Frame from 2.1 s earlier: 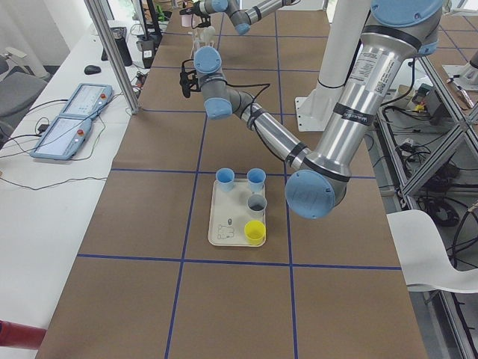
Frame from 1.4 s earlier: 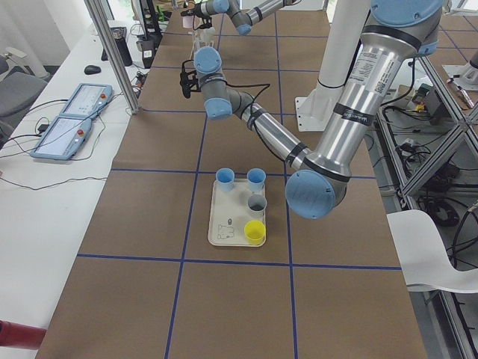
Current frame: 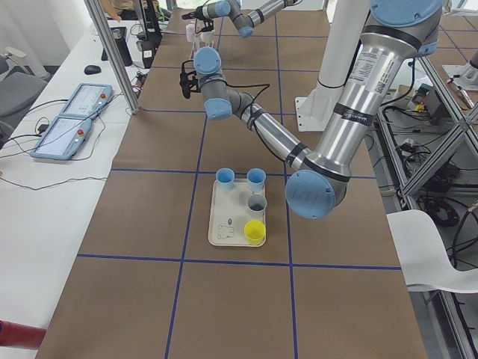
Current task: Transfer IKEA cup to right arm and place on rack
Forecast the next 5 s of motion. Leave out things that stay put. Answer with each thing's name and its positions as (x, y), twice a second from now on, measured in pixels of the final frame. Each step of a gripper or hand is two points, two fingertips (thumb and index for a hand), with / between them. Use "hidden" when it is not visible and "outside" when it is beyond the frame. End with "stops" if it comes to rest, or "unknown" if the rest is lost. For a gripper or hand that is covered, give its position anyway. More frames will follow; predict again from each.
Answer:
robot's left gripper: (214, 107)/(210, 86) (213, 107)/(210, 86) (207, 116)/(206, 95) (199, 149)/(202, 127) (213, 194)/(218, 172) (240, 236)/(245, 213) (250, 251)/(254, 228) (251, 253)/(256, 230) (248, 253)/(253, 231) (252, 248)/(255, 234) (253, 238)/(253, 237)
robot's right gripper: (193, 15)/(184, 18) (192, 14)/(181, 16) (191, 16)/(181, 12) (198, 25)/(186, 13) (205, 33)/(195, 20) (218, 39)/(209, 31) (222, 41)/(212, 33) stops

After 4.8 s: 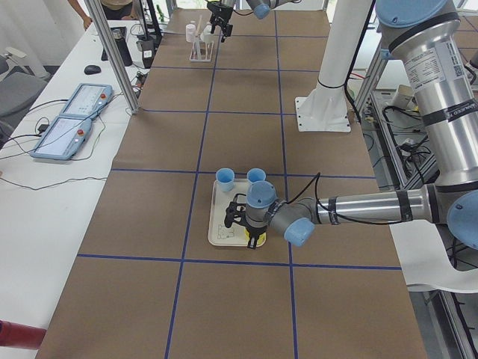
yellow cup: (255, 233) (247, 228) (240, 222) (224, 177) (207, 132) hidden hidden hidden hidden hidden hidden
hand (with wristwatch) on the left: (127, 18)/(122, 19) outside outside outside (78, 16)/(81, 20) (76, 23)/(79, 27) (72, 36)/(76, 41) (71, 43)/(76, 47) stops
hand (using the mouse) on the right: (90, 24)/(86, 30) outside outside outside (37, 31)/(41, 37) (49, 39)/(53, 46) (73, 55)/(75, 64) (88, 63)/(91, 70) (96, 65)/(101, 70) stops
robot's left gripper: (253, 243)/(254, 237) (253, 233)/(253, 232) (238, 230)/(239, 230) (211, 192)/(211, 191) (202, 135)/(202, 134) (206, 98)/(206, 98) (219, 77)/(218, 77) (227, 64)/(227, 64) (231, 62)/(230, 62) stops
robot's right gripper: (223, 42)/(213, 34) (223, 42)/(213, 34) (222, 42)/(212, 34) (222, 45)/(211, 37) (224, 52)/(211, 44) (226, 59)/(212, 52) (228, 63)/(212, 56) (233, 69)/(217, 61) (237, 70)/(221, 62) stops

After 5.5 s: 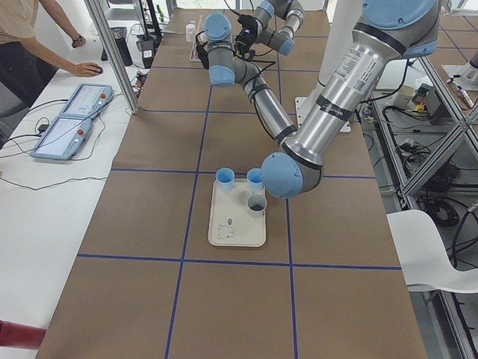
yellow cup: hidden hidden hidden hidden hidden hidden (206, 38) (206, 23) (207, 21) (208, 23) (209, 26)
hand (using the mouse) on the right: (96, 66)/(102, 70) (96, 55)/(102, 59) (96, 44)/(102, 48) (95, 36)/(101, 41) (93, 30)/(99, 34) (93, 29)/(99, 33) (92, 38)/(98, 42) (92, 60)/(97, 65) (92, 54)/(98, 59) (92, 38)/(98, 42) (93, 37)/(99, 41)
robot's left gripper: (232, 62)/(232, 61) (232, 62)/(232, 62) (233, 63)/(232, 61) (235, 68)/(229, 51) (230, 78)/(223, 57) (221, 103)/(217, 83) (215, 116)/(212, 96) (211, 130)/(209, 110) stops
robot's right gripper: (237, 68)/(222, 59) (237, 68)/(223, 60) (234, 69)/(223, 61) (234, 70)/(223, 62) (227, 69)/(217, 61) (217, 58)/(208, 49) (211, 41)/(202, 33) (211, 21)/(202, 16) (208, 7)/(201, 7) (210, 11)/(202, 12) (211, 16)/(204, 18)

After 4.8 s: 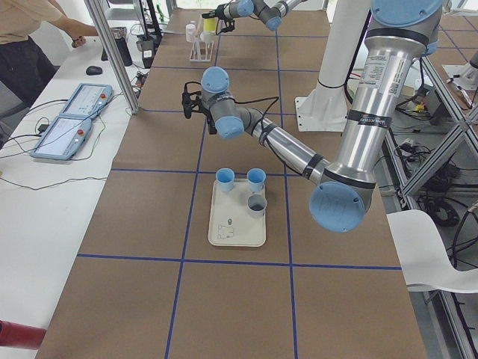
yellow cup: (209, 25) (209, 27) (210, 29) (209, 32) (208, 35) (207, 39) stops
hand (using the mouse) on the right: (93, 29)/(99, 33) (94, 46)/(100, 50) (95, 62)/(101, 66) (96, 66)/(102, 70) stops
robot's left gripper: (211, 130)/(209, 110) (211, 131)/(209, 110) (210, 131)/(208, 110) (211, 130)/(209, 110) (211, 131)/(209, 110) (211, 131)/(209, 111) (211, 132)/(209, 112) (208, 151)/(209, 130) (211, 186)/(215, 165) (228, 212)/(233, 191) (243, 218)/(248, 198)
robot's right gripper: (211, 14)/(203, 16) (211, 17)/(204, 19) (211, 18)/(204, 21) (211, 19)/(204, 22) (212, 19)/(204, 22) (212, 19)/(203, 22) (208, 21)/(198, 23) (212, 32)/(202, 27) (218, 43)/(207, 33) (220, 50)/(211, 39) (227, 56)/(217, 46)

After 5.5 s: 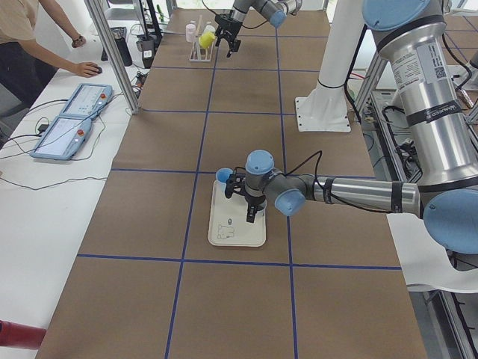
grey cup: (257, 206) (257, 205) (256, 203) (239, 191) hidden hidden hidden hidden hidden hidden hidden
robot's left gripper: (250, 220)/(254, 204) (254, 211)/(255, 210) (254, 206)/(254, 206) (241, 203)/(241, 203) (214, 164)/(214, 164) (201, 112)/(201, 111) (210, 77)/(210, 77) (219, 69)/(219, 69) (224, 68)/(223, 67) stops
robot's right gripper: (229, 57)/(218, 47) (229, 57)/(218, 48) (228, 57)/(218, 48) (229, 58)/(218, 48) (225, 62)/(213, 52) (221, 75)/(210, 65) (225, 78)/(212, 68) (227, 76)/(212, 65) (227, 73)/(212, 61) (230, 73)/(214, 61) (229, 73)/(216, 63)

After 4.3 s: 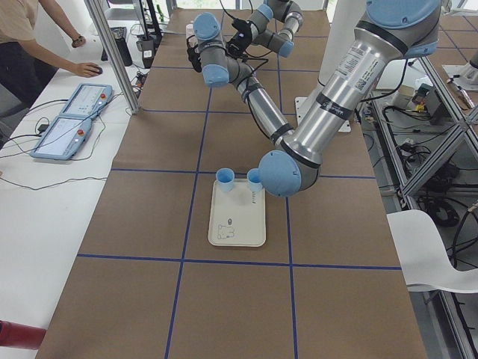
grey cup: hidden hidden hidden hidden hidden hidden (187, 30) (185, 21) (185, 19) (189, 26) (191, 30)
hand (using the mouse) on the right: (96, 66)/(102, 70) (96, 66)/(102, 70) (96, 66)/(102, 70) (97, 65)/(102, 69) (97, 64)/(103, 69) (97, 64)/(103, 69) (97, 64)/(103, 69) (97, 65)/(103, 69) (95, 64)/(100, 69) (91, 61)/(95, 68) (82, 61)/(86, 67)
robot's left gripper: (224, 67)/(224, 66) (224, 66)/(224, 66) (224, 66)/(224, 65) (223, 69)/(217, 52) (208, 100)/(204, 79) (203, 130)/(202, 109) stops
robot's right gripper: (229, 72)/(213, 60) (230, 73)/(215, 62) (228, 72)/(216, 63) (224, 70)/(213, 61) (209, 66)/(199, 57) (200, 53)/(189, 44) (192, 32)/(182, 26) (187, 16)/(177, 15) (185, 12)/(176, 14) (188, 18)/(179, 20) (190, 22)/(182, 25)

